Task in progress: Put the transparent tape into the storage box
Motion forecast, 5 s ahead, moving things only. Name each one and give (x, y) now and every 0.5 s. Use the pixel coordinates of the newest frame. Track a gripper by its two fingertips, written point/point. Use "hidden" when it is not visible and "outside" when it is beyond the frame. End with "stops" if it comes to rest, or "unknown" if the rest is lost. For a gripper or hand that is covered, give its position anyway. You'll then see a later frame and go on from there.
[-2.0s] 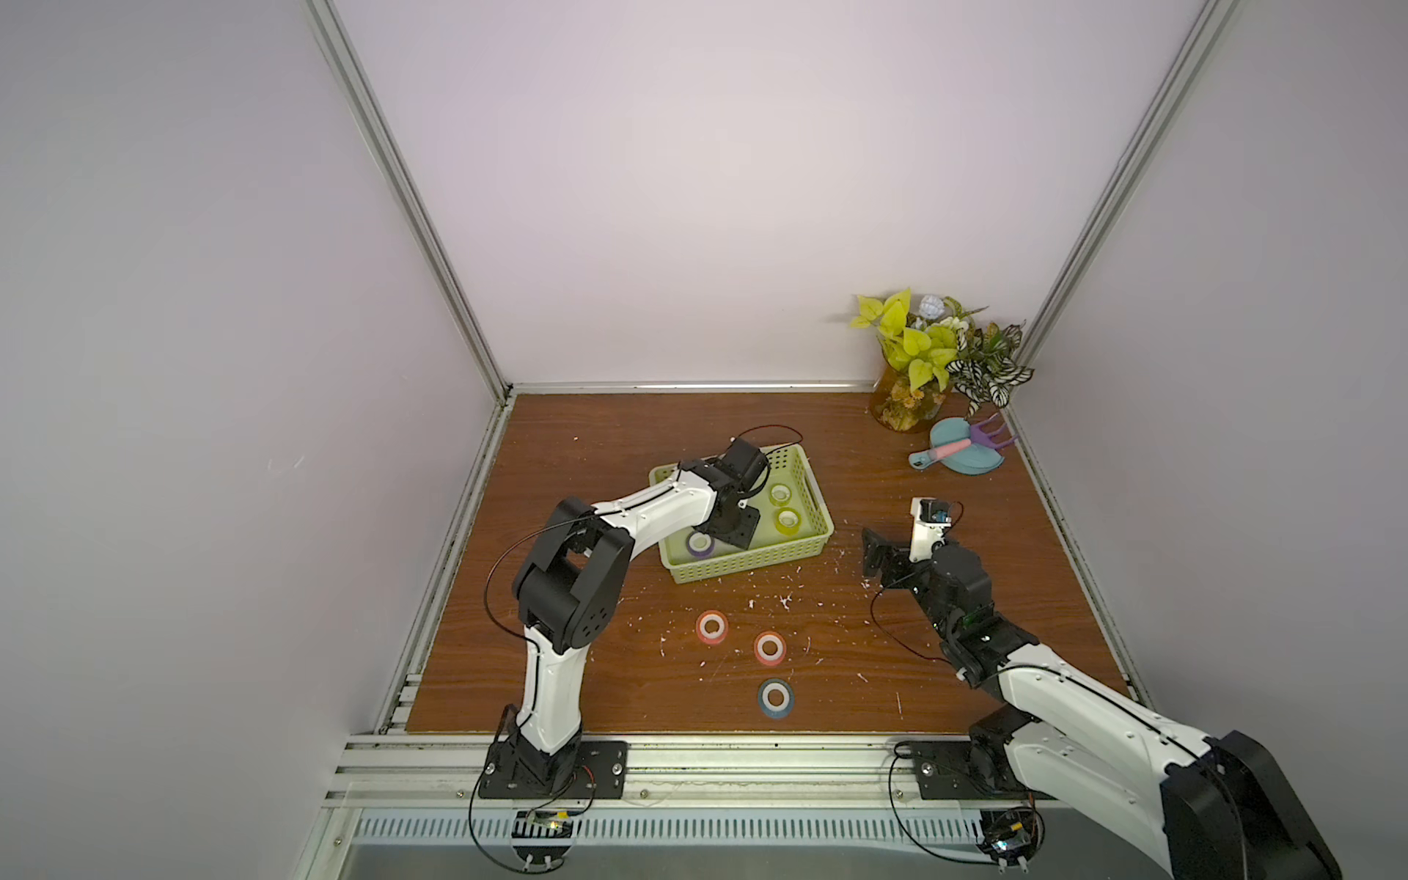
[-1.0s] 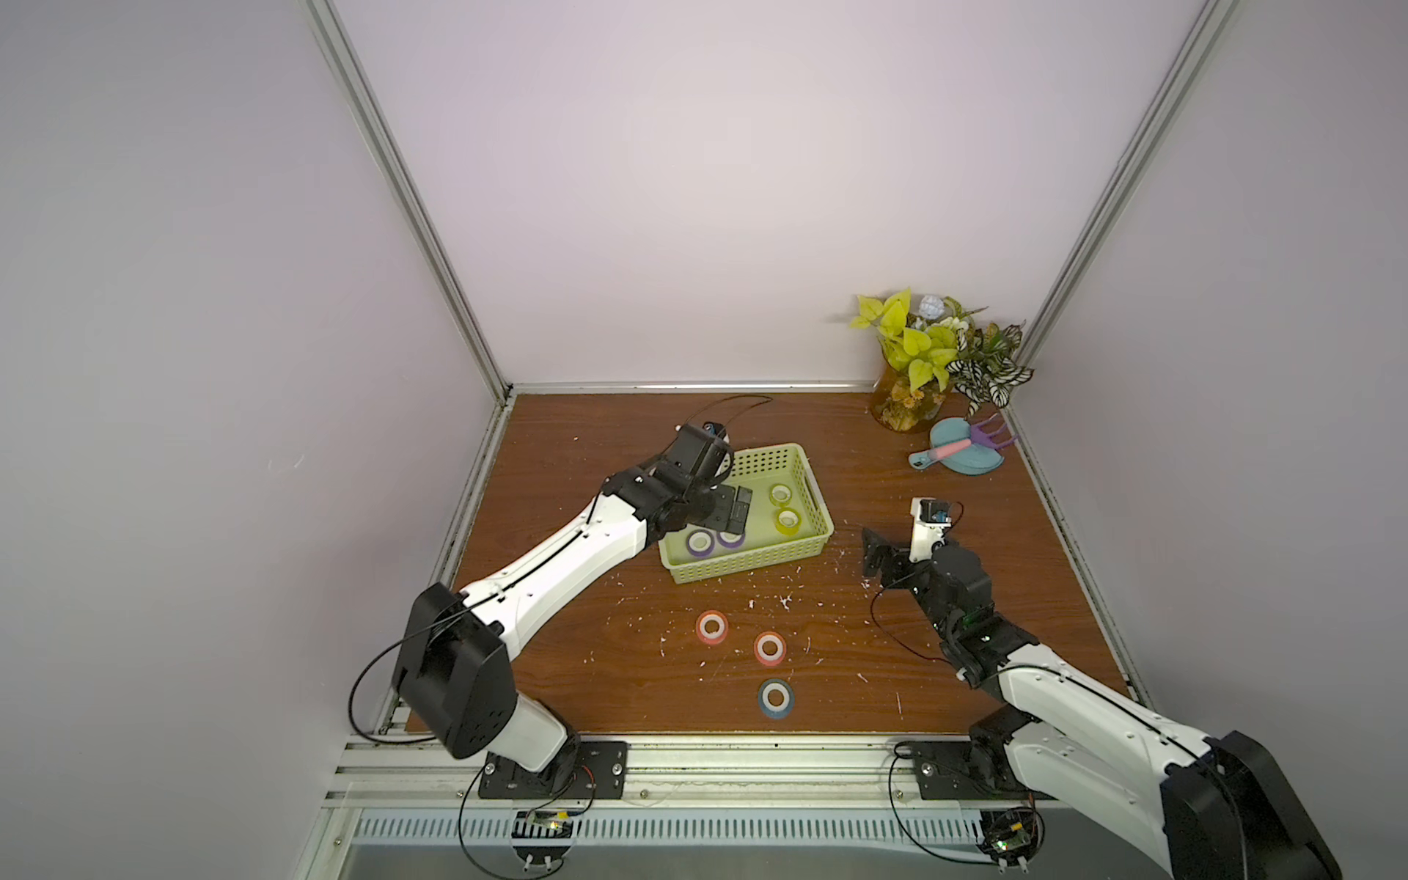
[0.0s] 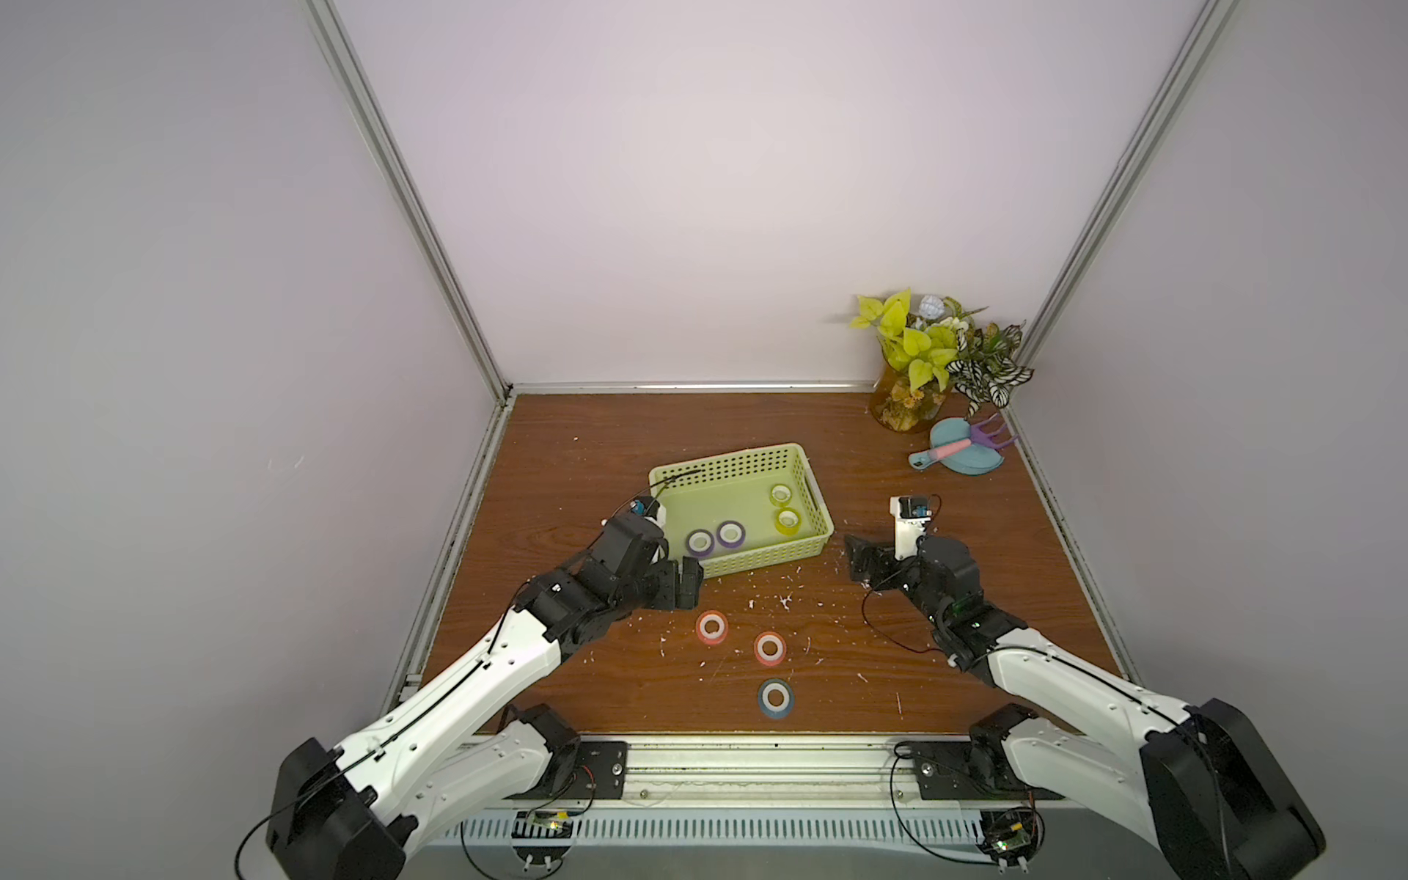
robot's left gripper: (648, 571)/(702, 571) (676, 593)/(723, 593) (691, 582)/(735, 582) (696, 559)/(740, 560) (699, 550)/(743, 552) (704, 540)/(747, 541) (656, 514)/(701, 510) (599, 549)/(646, 535) (581, 564)/(630, 553) stops
robot's right gripper: (846, 538)/(893, 533) (830, 560)/(872, 553) (819, 568)/(859, 559) (815, 567)/(857, 560) (809, 547)/(853, 544) (808, 533)/(853, 531) (811, 550)/(856, 541) (754, 601)/(793, 574) (710, 641)/(744, 606) (698, 647)/(730, 614) (699, 640)/(727, 610)

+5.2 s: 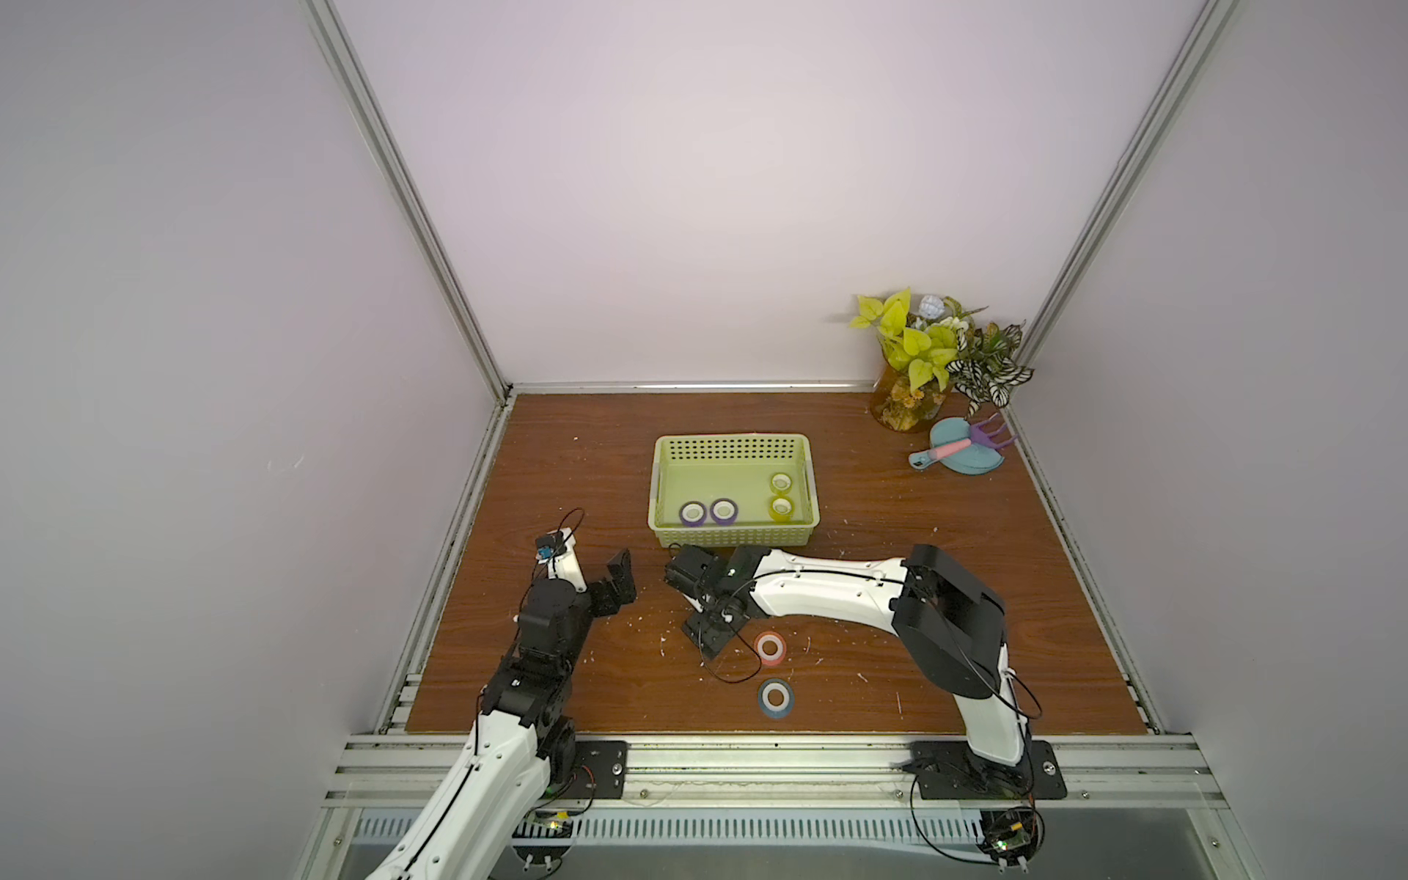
robot's right gripper: (701, 640)/(728, 612) (700, 637)/(725, 611) (702, 635)/(723, 612) (697, 622)/(719, 600) (717, 528)/(742, 511) (751, 493)/(777, 480) (741, 497)/(765, 485) (741, 510)/(764, 499) (740, 512)/(766, 499) (742, 497)/(781, 479) (788, 539)/(835, 517)

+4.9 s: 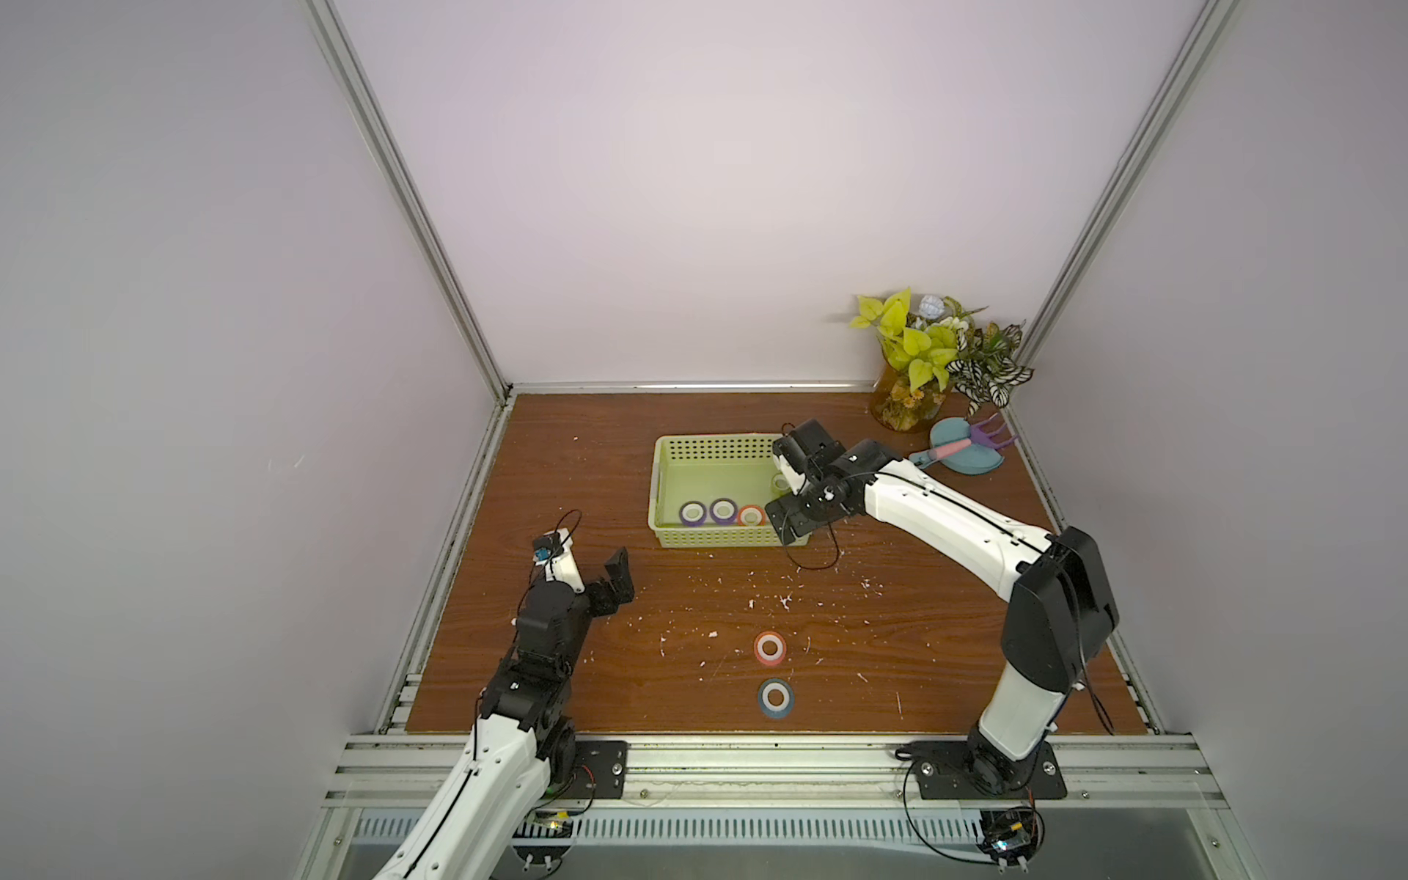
robot's right gripper: (778, 523)/(825, 501) (786, 584)/(833, 560) (748, 643)/(788, 612) (751, 653)/(789, 624) (753, 659)/(787, 632) (757, 660)/(785, 637) (759, 657)/(783, 638) (749, 635)/(773, 616) (757, 550)/(783, 536) (748, 479)/(773, 468) (737, 471)/(761, 462)

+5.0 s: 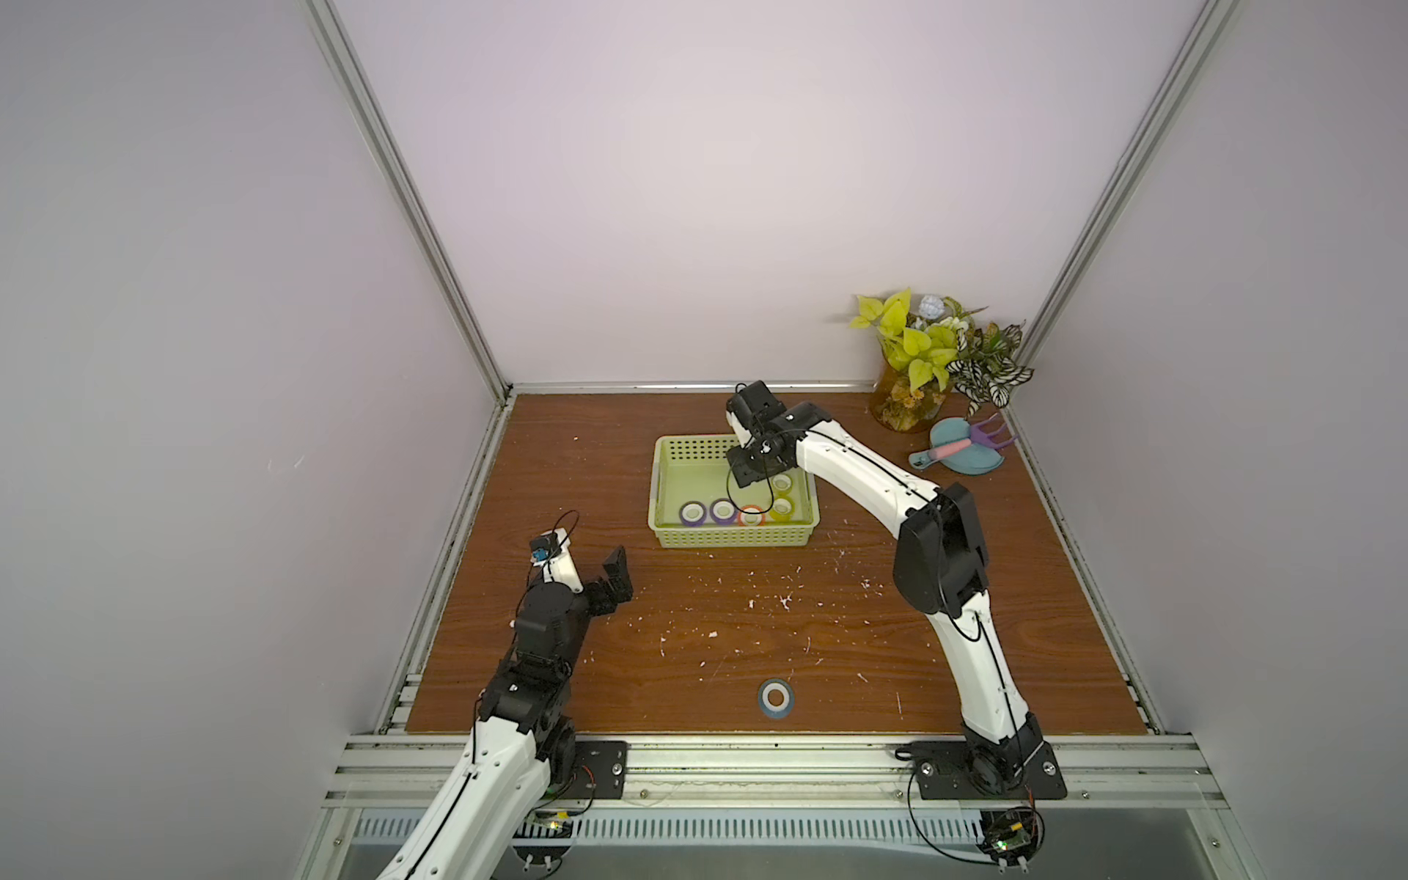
robot's left gripper: (571, 562)/(621, 549) (571, 562)/(621, 549) (571, 562)/(621, 549) (569, 561)/(619, 549) (575, 540)/(624, 530) (608, 534)/(655, 529) (675, 560)/(724, 572) (742, 616)/(791, 650) (766, 671)/(812, 711) (765, 686)/(806, 722) (764, 689)/(801, 720)
robot's right gripper: (737, 471)/(761, 462) (742, 483)/(764, 474) (739, 482)/(763, 472) (735, 474)/(767, 461) (785, 452)/(833, 441) (849, 501)/(897, 500) (863, 518)/(911, 520) (905, 514)/(955, 526) stops

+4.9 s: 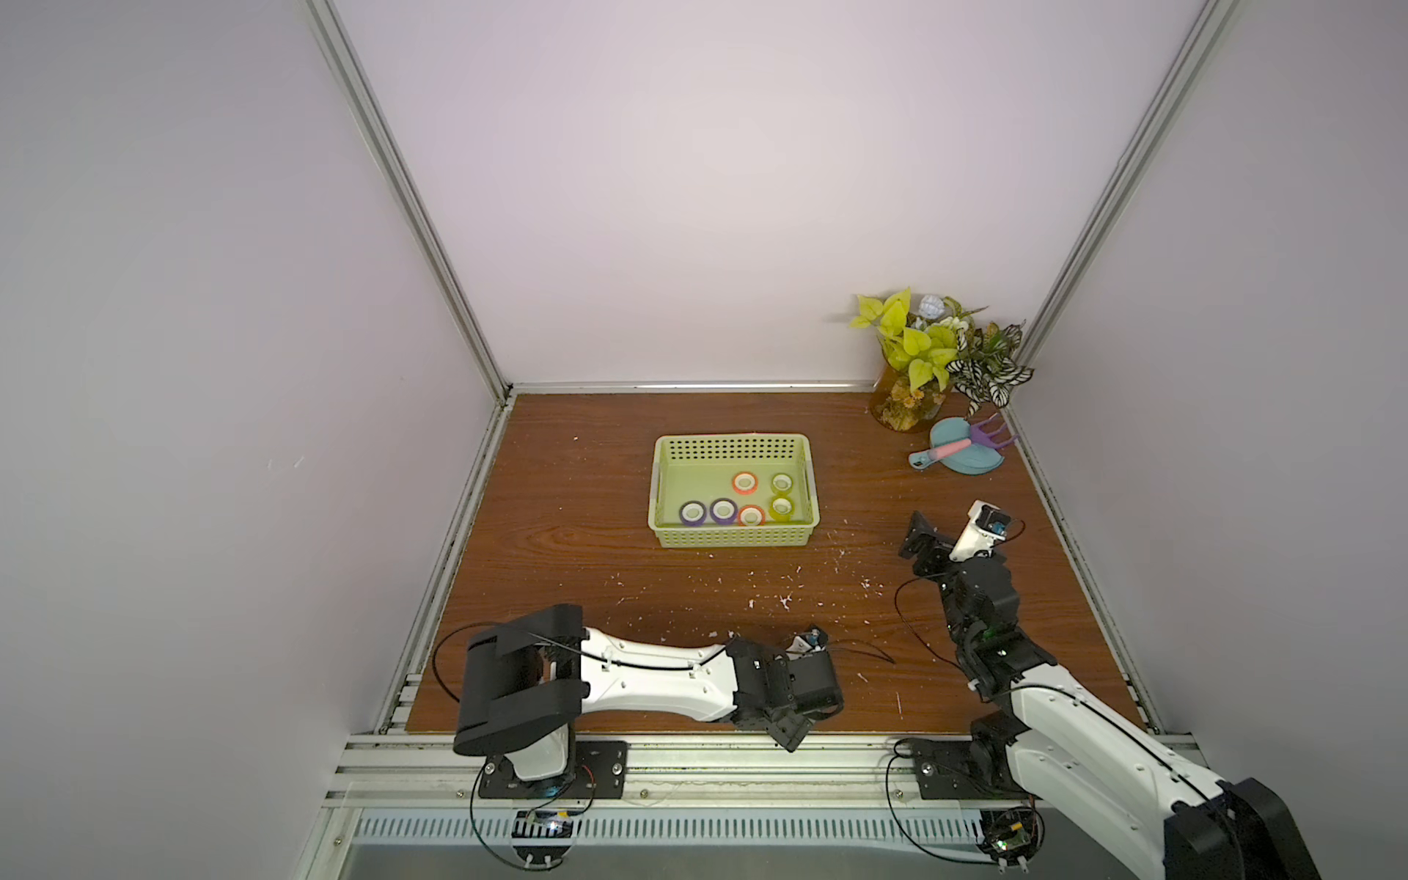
robot's left gripper: (764, 688)/(802, 721) (764, 693)/(795, 718) (765, 694)/(791, 716) (762, 673)/(788, 691) (735, 593)/(763, 605) (688, 517)/(717, 522) (688, 480)/(715, 483) (697, 470)/(722, 473) (694, 480)/(722, 483) (689, 459)/(736, 462) (651, 473)/(703, 475)
robot's right gripper: (915, 514)/(966, 531) (914, 514)/(965, 531) (914, 514)/(965, 531) (914, 514)/(965, 531) (911, 514)/(962, 530) (890, 518)/(938, 529) (887, 518)/(936, 528) (887, 518)/(936, 528) (887, 518)/(936, 528) (885, 517)/(933, 526) (873, 518)/(920, 518)

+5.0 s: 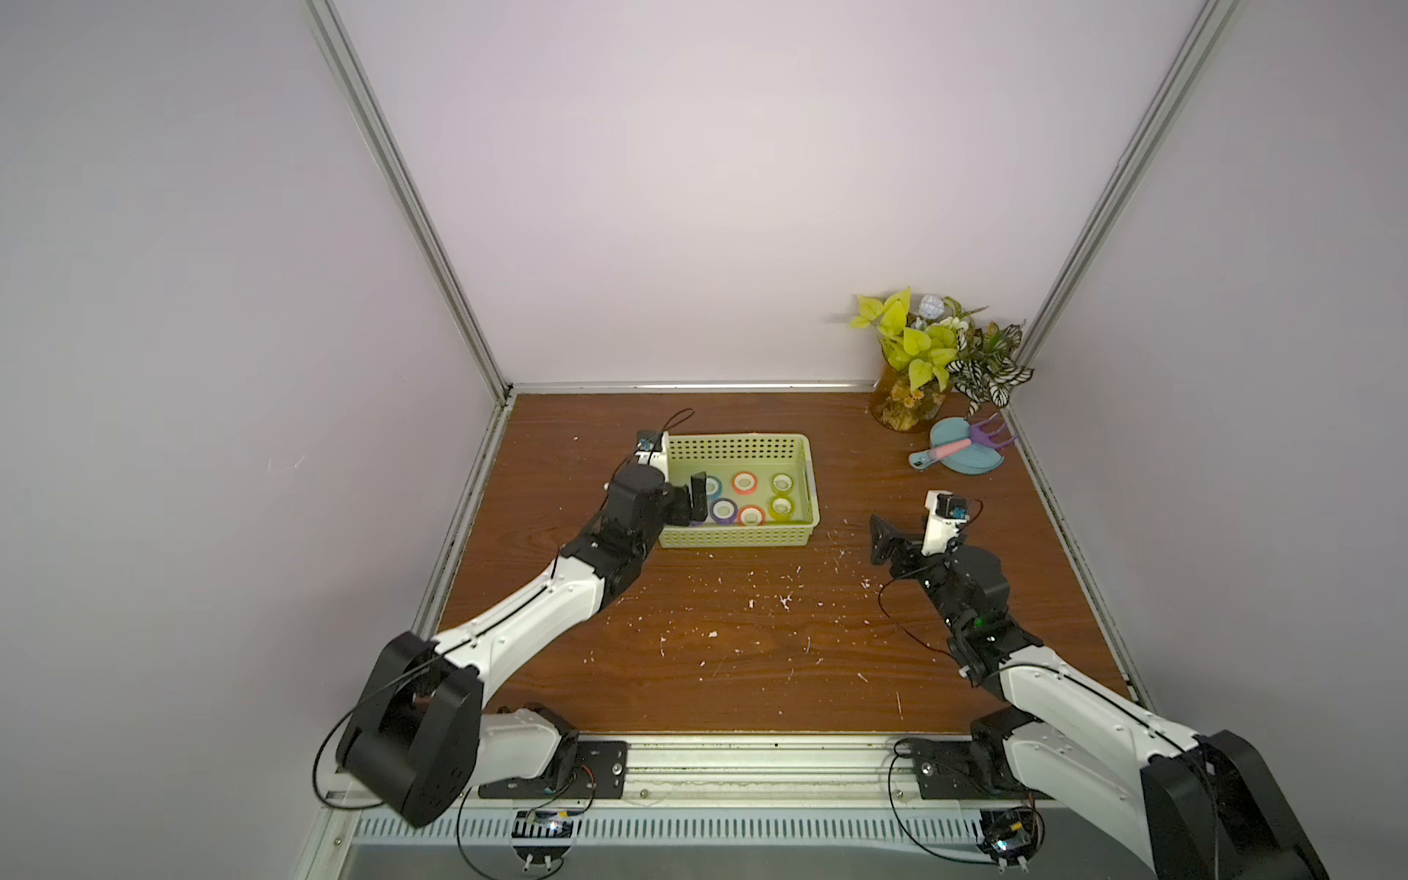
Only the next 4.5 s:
robot's left gripper: (651, 473)/(703, 475) (582, 504)/(641, 502) (535, 517)/(593, 503) (532, 526)/(586, 516) (552, 509)/(604, 507) stops
robot's right gripper: (873, 518)/(920, 518) (877, 525)/(926, 519) (895, 522)/(949, 523) (917, 515)/(974, 519) (931, 515)/(988, 523) (927, 516)/(983, 521) (917, 514)/(971, 517) stops

